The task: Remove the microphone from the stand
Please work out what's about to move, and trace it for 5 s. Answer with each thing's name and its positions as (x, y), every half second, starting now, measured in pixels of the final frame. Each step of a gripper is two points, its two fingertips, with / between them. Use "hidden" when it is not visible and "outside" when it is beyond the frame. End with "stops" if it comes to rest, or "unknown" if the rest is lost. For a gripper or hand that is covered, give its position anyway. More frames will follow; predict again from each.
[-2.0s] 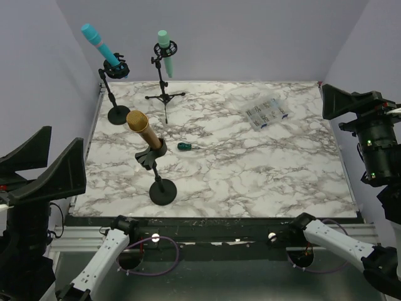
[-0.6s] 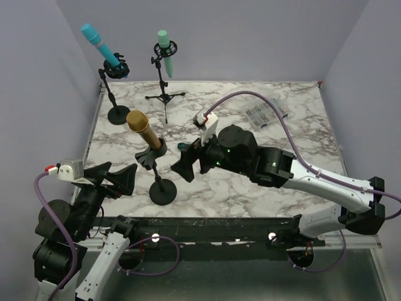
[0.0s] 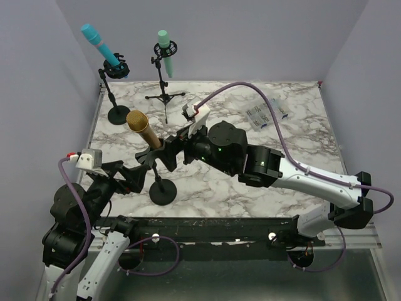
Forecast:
gold microphone: (144, 130) (144, 130) (144, 130) (144, 130) (144, 129) (145, 128) (148, 126) (148, 126) (149, 126) (150, 119) (170, 107)
robot's left gripper: (124, 160)/(147, 163) (122, 163)/(145, 166) (117, 165)/(141, 167) (116, 168)/(140, 169) (117, 165)/(142, 167) (125, 160)/(149, 164) (136, 150)/(159, 157) (142, 152)/(159, 157) (146, 153)/(152, 155) stops
robot's right gripper: (155, 150)/(176, 133) (136, 150)/(162, 130) (128, 142)/(155, 124) (135, 135)/(151, 125) (138, 133)/(148, 127) (140, 130)/(150, 124) (141, 129)/(152, 123) (142, 129)/(152, 123) (143, 131)/(153, 125) (142, 127)/(153, 120) (153, 101)/(166, 94)

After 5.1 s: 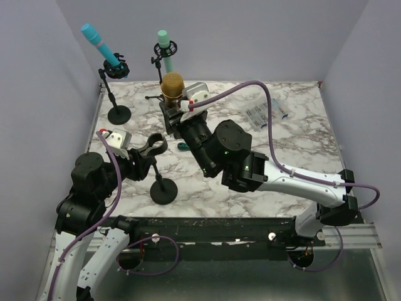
gold microphone: (175, 104) (230, 112) (239, 125) (236, 146) (239, 159) (230, 137) (223, 119) (222, 110) stops
robot's left gripper: (145, 153)/(154, 156) (145, 151)/(155, 154) (142, 151)/(158, 156) (138, 151)/(161, 159) (129, 150)/(153, 160) (130, 149)/(154, 159) (127, 150)/(151, 161) (124, 151)/(149, 162) (124, 151)/(149, 162) (123, 156)/(147, 165) (125, 157)/(148, 166)
robot's right gripper: (162, 101)/(174, 95) (223, 110)/(233, 108) (236, 121)/(245, 120) (232, 141)/(240, 140) (235, 151)/(242, 149) (229, 138)/(235, 134) (216, 112)/(222, 108) (218, 107)/(223, 103) (215, 107)/(223, 102) (211, 107)/(224, 100) (209, 102)/(225, 94)

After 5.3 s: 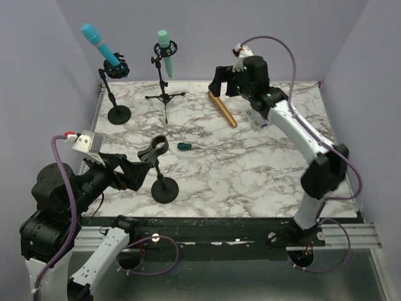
robot's left gripper: (128, 155)/(151, 161) (133, 149)/(155, 150) (135, 139)/(156, 140) (130, 141)/(153, 143) (130, 140)/(154, 143) (131, 142)/(155, 144) (132, 145)/(155, 147) (133, 145)/(156, 147) (134, 145)/(157, 148) (139, 143)/(161, 145) (144, 139)/(165, 138)
robot's right gripper: (209, 87)/(229, 84) (179, 144)/(187, 147) (172, 143)/(182, 154) (161, 144)/(170, 155) (157, 146)/(165, 154) (157, 147)/(160, 152) (160, 149)/(162, 154) (162, 160)/(165, 165) (160, 163)/(166, 169) (161, 164)/(174, 167) (189, 159)/(205, 158)

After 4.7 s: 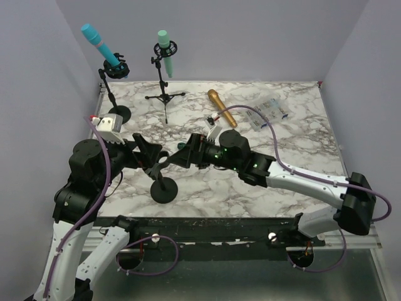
mint green microphone: (166, 53) (166, 53) (166, 53) (166, 53) (166, 53) (166, 53) (166, 52) (161, 36) (156, 19) (173, 56) (204, 125)
robot's left gripper: (140, 142)/(162, 144) (145, 131)/(167, 127) (140, 85)/(160, 77) (149, 45)/(168, 39) (151, 39)/(171, 35) (153, 40)/(169, 37) (156, 40)/(167, 39) (155, 33)/(164, 33) outside (154, 39)/(162, 37) (199, 112)/(203, 110)
robot's right gripper: (169, 158)/(183, 158) (201, 167)/(220, 165) (210, 162)/(231, 158) (217, 157)/(238, 152) (219, 156)/(241, 152) (222, 156)/(244, 152) (223, 153)/(246, 150) (225, 150)/(247, 147) (227, 150)/(249, 148) (224, 151)/(246, 150) (213, 152)/(232, 150)

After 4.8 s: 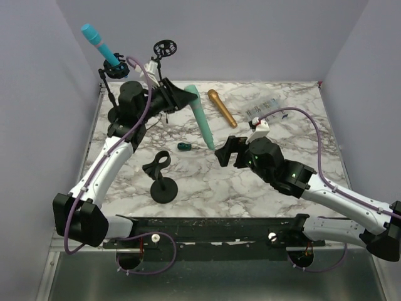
mint green microphone: (200, 115) (209, 140) (213, 149) (220, 141) (212, 122) (213, 116) (215, 114) stops
robot's left gripper: (190, 95)/(195, 93) (204, 120)/(207, 119) (208, 128)/(212, 128) (184, 117)/(201, 120) (153, 110)/(174, 111) (147, 109)/(169, 108) (148, 109)/(170, 108) (150, 110)/(171, 108) (154, 112)/(175, 111) (153, 110)/(174, 107) (149, 80)/(169, 77)
robot's right gripper: (217, 150)/(238, 149) (210, 147)/(225, 144) (204, 146)/(211, 144) (214, 137)/(222, 136) (207, 116)/(214, 113) (207, 115)/(212, 111) (210, 113)/(216, 108) (207, 108)/(219, 101) (216, 123)/(236, 118) (214, 140)/(232, 137) (217, 136)/(236, 133)

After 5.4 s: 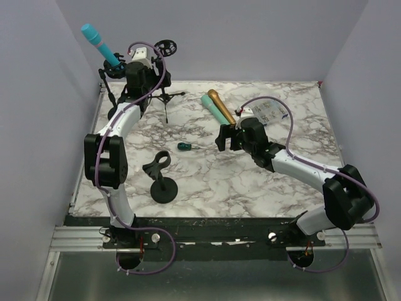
black tripod microphone stand: (164, 78) (163, 78) (162, 81) (159, 93) (158, 105) (162, 112) (163, 115) stops
robot's left gripper: (150, 77)/(168, 74) (156, 70)/(166, 69) (159, 68)/(162, 68) (154, 84)/(158, 83) (152, 100)/(155, 100) (157, 107)/(161, 107) (150, 117)/(170, 114) (137, 94)/(160, 93) (137, 103)/(159, 103) stops
robot's right gripper: (217, 139)/(236, 136) (216, 139)/(234, 136) (216, 141)/(234, 137) (213, 142)/(231, 138) (197, 143)/(210, 144) (185, 141)/(193, 149) (178, 138)/(185, 148) (167, 124)/(171, 138) (163, 115)/(165, 128) (164, 118)/(164, 125) (165, 121)/(165, 124)

